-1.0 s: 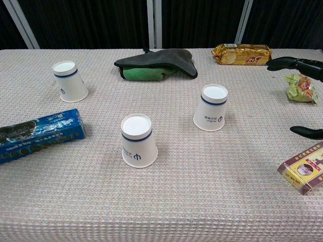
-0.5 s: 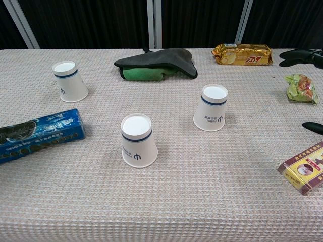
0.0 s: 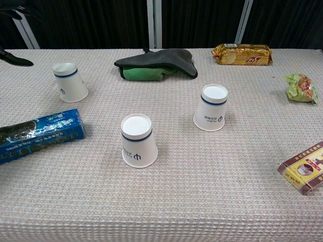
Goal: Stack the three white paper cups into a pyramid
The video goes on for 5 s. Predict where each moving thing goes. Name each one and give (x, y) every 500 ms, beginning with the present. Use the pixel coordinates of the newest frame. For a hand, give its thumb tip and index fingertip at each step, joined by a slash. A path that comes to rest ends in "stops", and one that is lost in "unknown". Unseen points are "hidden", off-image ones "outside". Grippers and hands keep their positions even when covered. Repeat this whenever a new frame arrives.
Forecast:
white paper cup with blue stripe: (70, 82) (70, 82) (71, 80) (96, 83) (124, 97) (128, 103) stops
white paper cup with blue stripe: (211, 108) (211, 108) (211, 108) (211, 108) (211, 108) (211, 108) (211, 108) (211, 108) (211, 108) (193, 97) (163, 98)
left robot hand: (33, 64)/(43, 19) (59, 73)/(71, 41) (64, 78)/(73, 56) (89, 83)/(100, 60) (117, 99)/(129, 74) (106, 101)/(129, 63) (84, 91)/(109, 45) outside outside outside outside
right robot hand: outside outside outside outside outside outside (298, 110)/(279, 56) (235, 106)/(211, 66) (221, 106)/(202, 85) (201, 95)/(184, 73) (167, 96)/(151, 75)

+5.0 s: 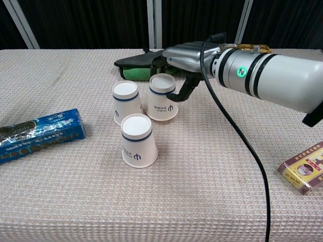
white paper cup with blue stripe: (163, 98) (154, 104) stops
white paper cup with blue stripe: (139, 141) (139, 141) (139, 141) (139, 141) (139, 141) (139, 141) (137, 133) (130, 93) (134, 65) (138, 68) (136, 72)
right robot hand: (167, 96)/(151, 75) (157, 103)/(143, 82) (157, 105)/(142, 85) (168, 104)/(142, 67) (182, 124)/(133, 74) (160, 145)/(110, 113) (149, 132)/(118, 114) (142, 92)/(113, 71) (143, 62)/(120, 40) (145, 64)/(122, 42) (143, 68)/(120, 45)

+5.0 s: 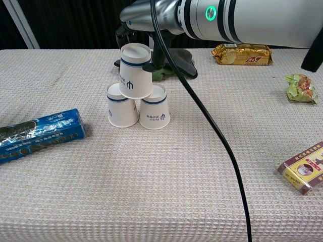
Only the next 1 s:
right robot hand: (143, 68)/(120, 45) (141, 66)/(115, 45) (163, 43)/(129, 6)

